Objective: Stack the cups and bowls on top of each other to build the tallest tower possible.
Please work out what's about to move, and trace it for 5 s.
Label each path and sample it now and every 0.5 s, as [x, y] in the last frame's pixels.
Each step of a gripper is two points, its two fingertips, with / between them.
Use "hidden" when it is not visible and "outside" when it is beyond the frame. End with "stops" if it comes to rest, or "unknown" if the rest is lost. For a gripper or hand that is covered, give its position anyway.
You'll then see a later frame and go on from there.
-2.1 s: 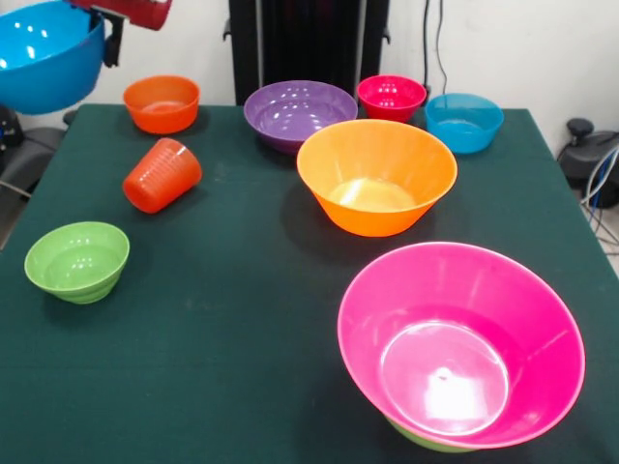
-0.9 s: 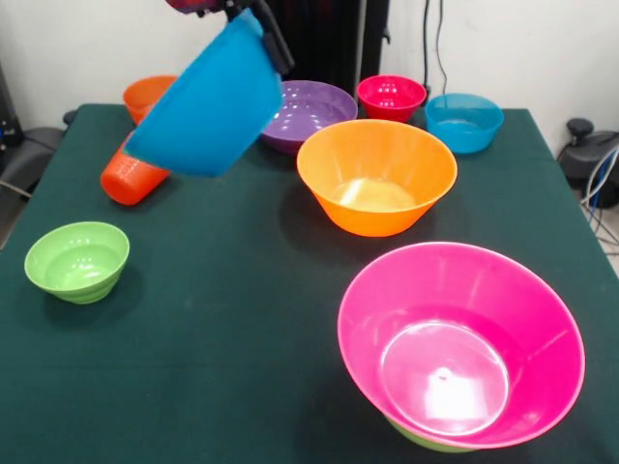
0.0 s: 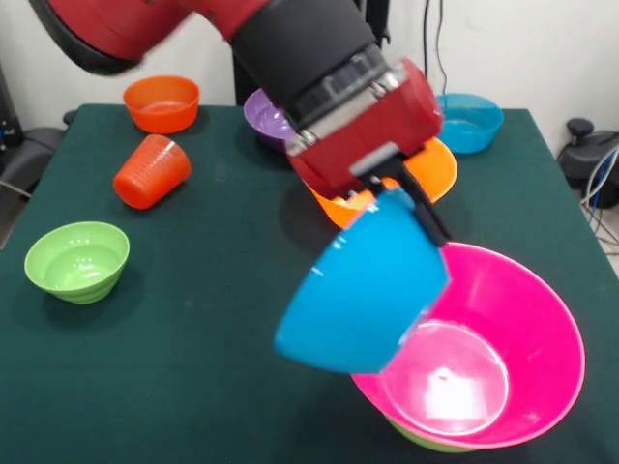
large blue bowl: [364, 288] [462, 249] [499, 195] [528, 197] [555, 203] [576, 198] [606, 174] [598, 169] [539, 192] [521, 229] [505, 201]
robot gripper: [424, 254]/[445, 243] [515, 210]/[536, 196] [562, 155]/[584, 138] [585, 142]/[607, 123] [604, 140]/[617, 118] [614, 131]/[617, 108] [617, 93]/[617, 68] [617, 77]/[617, 52] [579, 131]/[593, 53] [546, 160]/[568, 56] [538, 147]/[562, 40]

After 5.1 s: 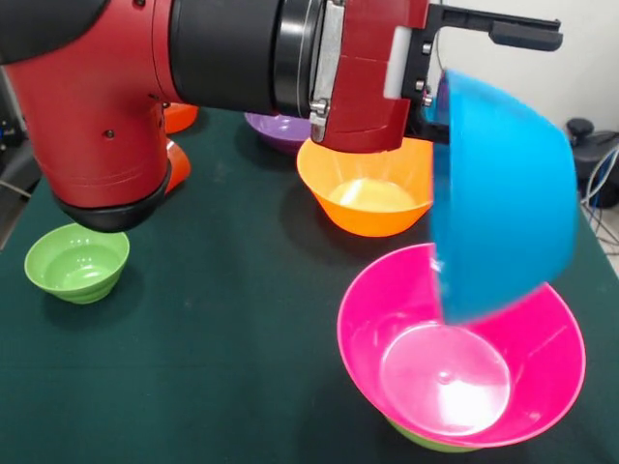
large blue bowl: [503, 195] [503, 202] [501, 228] [486, 256] [448, 353] [463, 387] [454, 336] [459, 351] stops
robot gripper: [538, 145]/[562, 38] [537, 142]/[563, 33] [532, 155]/[558, 45] [528, 191]/[564, 84] [467, 324]/[559, 257] [508, 361]/[578, 315] [472, 312]/[538, 257] [458, 289]/[512, 232] [476, 284]/[527, 225] [439, 284]/[495, 235] [395, 235]/[455, 196]

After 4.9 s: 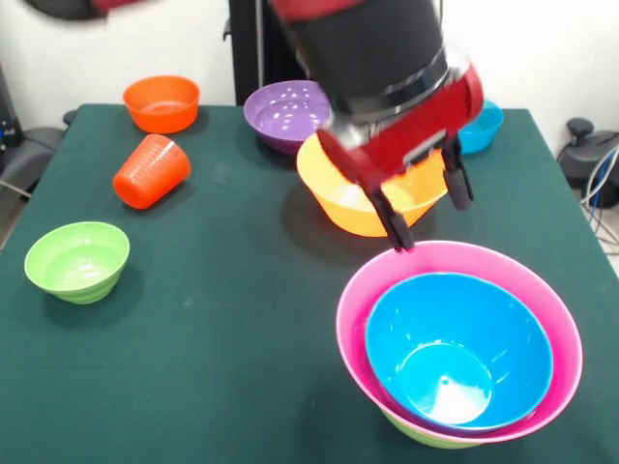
robot gripper: [406, 248]/[464, 207] [351, 182]/[419, 153] [236, 171]/[310, 158] [115, 194]/[198, 187] [63, 219]/[144, 212] [28, 219]/[108, 215] [7, 237]/[80, 235] [13, 246]/[88, 246] [74, 231]/[145, 235] [101, 225]/[171, 233] [78, 261]/[148, 270]

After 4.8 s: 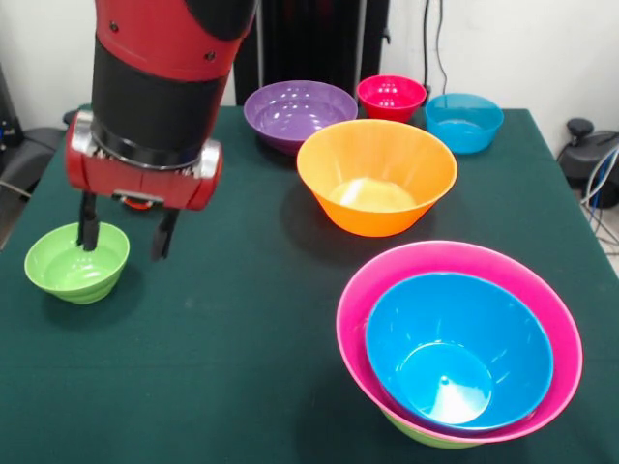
robot gripper: [87, 249]/[159, 259] [57, 287]/[122, 296] [41, 288]/[103, 298] [24, 277]/[85, 289] [5, 263]/[66, 279] [18, 252]/[80, 269] [50, 237]/[107, 258] [80, 226]/[133, 249] [98, 235]/[149, 257] [108, 255]/[157, 275] [104, 252]/[151, 272]

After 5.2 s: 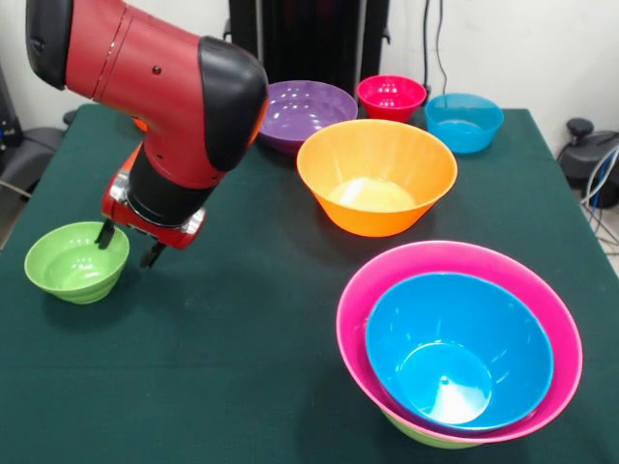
small green bowl: [77, 262] [69, 242] [62, 250] [64, 242] [52, 207] [45, 205] [105, 219] [185, 223] [246, 217] [306, 197] [375, 188]
robot gripper: [100, 247]/[145, 267] [101, 244]/[119, 252] [96, 246]/[114, 254] [99, 240]/[116, 246] [94, 203]/[112, 208] [83, 197]/[103, 199] [147, 206]/[167, 205] [222, 205]/[243, 200] [282, 194]/[303, 186] [339, 172]/[362, 160] [403, 156]/[426, 142]

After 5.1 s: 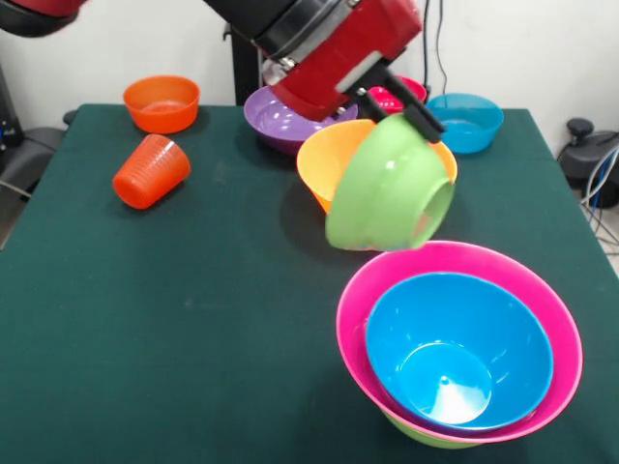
small green bowl: [389, 186] [449, 186] [456, 213] [453, 236] [457, 245] [471, 244] [485, 248] [513, 246] [556, 238] [582, 246] [594, 269]
robot gripper: [416, 153]/[439, 138] [472, 150]/[494, 132] [478, 179]/[500, 161] [476, 203]/[498, 186] [481, 211]/[503, 193] [494, 209]/[516, 191] [509, 212]/[530, 194] [536, 207]/[556, 188] [582, 200]/[600, 180] [609, 207]/[617, 187] [617, 230]/[617, 210]

